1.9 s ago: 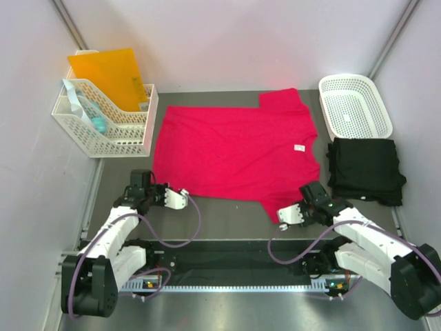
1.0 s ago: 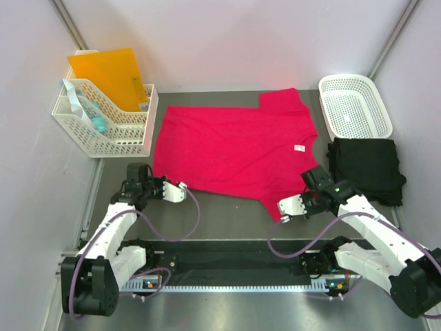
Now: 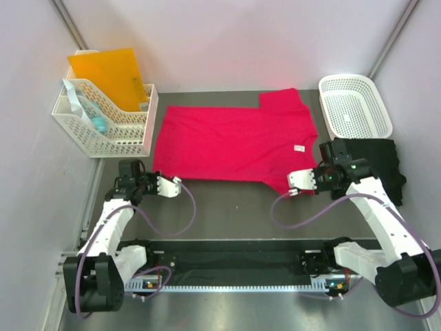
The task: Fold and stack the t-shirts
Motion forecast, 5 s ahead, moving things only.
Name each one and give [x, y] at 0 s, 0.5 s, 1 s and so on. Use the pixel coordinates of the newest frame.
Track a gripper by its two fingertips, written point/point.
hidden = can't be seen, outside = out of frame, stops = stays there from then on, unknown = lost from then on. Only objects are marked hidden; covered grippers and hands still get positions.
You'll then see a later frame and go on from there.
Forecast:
robot's left gripper: [152, 176]/[152, 176] [154, 168]/[154, 168] [156, 163]/[156, 163] [157, 157]/[157, 157] [158, 156]/[158, 156] [159, 149]/[159, 149] [160, 147]/[160, 147] [161, 139]/[159, 152] [162, 143]/[160, 156] [157, 131]/[157, 144] [160, 122]/[160, 135]
robot's right gripper: [329, 178]/[329, 178] [319, 150]/[319, 150] [315, 141]/[315, 141] [312, 136]/[312, 136] [312, 133]/[312, 133] [312, 134]/[312, 134] [310, 125]/[310, 125] [307, 127]/[307, 127] [306, 120]/[306, 111] [293, 131]/[295, 121] [288, 156]/[288, 147]

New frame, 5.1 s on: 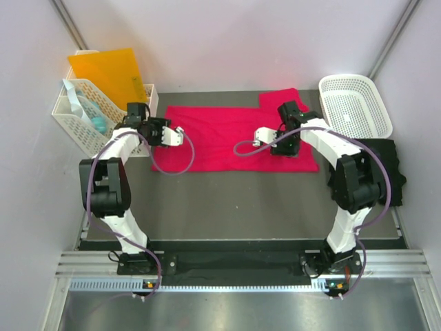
robot's left gripper: [161, 125]/[160, 138] [164, 146]/[163, 152] [163, 147]/[163, 147] stops
robot's right gripper: [288, 156]/[288, 148] [279, 155]/[279, 147] [274, 153]/[274, 146] [274, 145]/[274, 145] [270, 128]/[270, 128] [263, 128]/[262, 120] [270, 132]/[270, 124] [275, 130]/[277, 122] [272, 133]/[273, 129] [270, 133]/[271, 131] [266, 126]/[268, 117]

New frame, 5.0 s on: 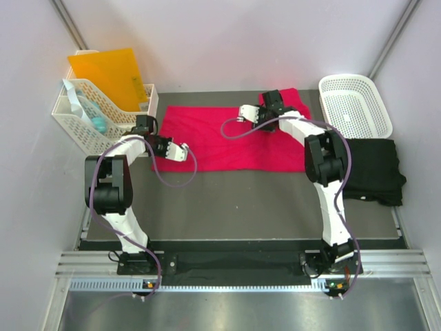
robot's right gripper: [266, 126]/[268, 117] [269, 113]/[273, 105] [257, 134]/[260, 126] [258, 132]/[262, 126] [260, 130]/[263, 127] [262, 129]/[262, 129] [261, 129]/[261, 129] [256, 127]/[256, 127] [255, 130]/[261, 123] [284, 116]/[284, 116] [290, 123]/[290, 123]

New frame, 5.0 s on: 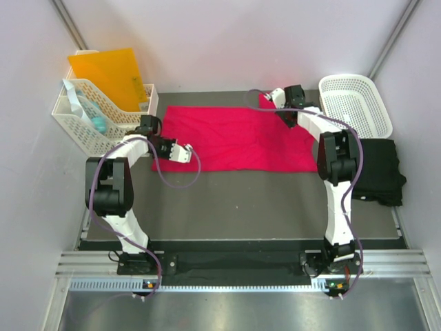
robot's left gripper: [170, 152]/[170, 152] [169, 158]/[169, 158] [168, 153]/[168, 153] [165, 151]/[165, 151] [164, 150]/[164, 150] [168, 148]/[168, 148] [168, 149]/[168, 149] [167, 164]/[167, 164] [166, 165]/[166, 165] [160, 173]/[160, 173] [160, 159]/[160, 163]
robot's right gripper: [290, 123]/[290, 123] [289, 128]/[289, 128] [292, 127]/[292, 127] [298, 125]/[298, 125] [299, 125]/[301, 123] [301, 126]/[301, 126] [301, 159]/[301, 159] [301, 162]/[301, 162] [305, 167]/[305, 167] [308, 168]/[308, 168] [309, 167]/[315, 156]

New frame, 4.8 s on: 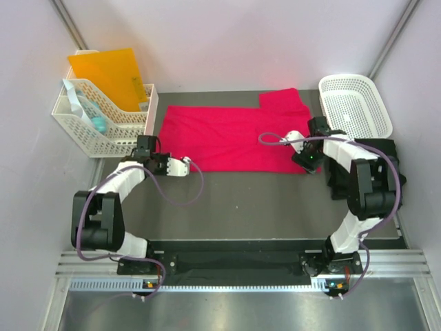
red t-shirt: [239, 137] [239, 137] [239, 137] [239, 137] [239, 138] [240, 146] [239, 158] stops
robot's left gripper: [159, 164]/[159, 165] [164, 172]/[163, 181] [167, 171]/[166, 180] [168, 164]/[166, 173] [167, 165]/[167, 165] [165, 175]/[165, 175] [162, 200]/[162, 200] [163, 193]/[159, 207] [167, 181]/[164, 195] [175, 181]/[171, 196] [175, 189]/[171, 202]
robot's right gripper: [308, 172]/[314, 163] [309, 180]/[314, 164] [304, 178]/[307, 162] [304, 172]/[306, 158] [304, 166]/[304, 166] [309, 175]/[309, 175] [308, 192]/[308, 192] [309, 203]/[307, 188] [308, 206]/[306, 192] [299, 201]/[298, 187] [298, 199]/[296, 185]

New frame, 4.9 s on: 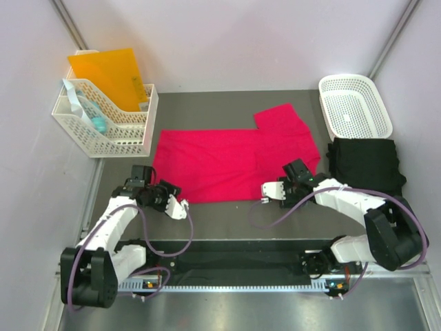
red t-shirt: [238, 161] [238, 161] [238, 161] [238, 161] [238, 163] [236, 170] [238, 175] stops
robot's left gripper: [176, 188]/[172, 201] [174, 184]/[170, 197] [175, 199]/[171, 211] [176, 195]/[172, 206] [173, 204]/[173, 204] [169, 215]/[169, 215] [167, 220]/[166, 222] [164, 190]/[162, 205] [165, 189]/[165, 189] [163, 186]/[163, 186] [159, 194]/[159, 194]
robot's right gripper: [298, 199]/[296, 185] [298, 199]/[297, 186] [298, 198]/[297, 187] [297, 194]/[297, 188] [297, 192]/[297, 192] [297, 199]/[297, 199] [298, 214]/[297, 210] [293, 208]/[292, 205] [294, 196]/[294, 196] stops

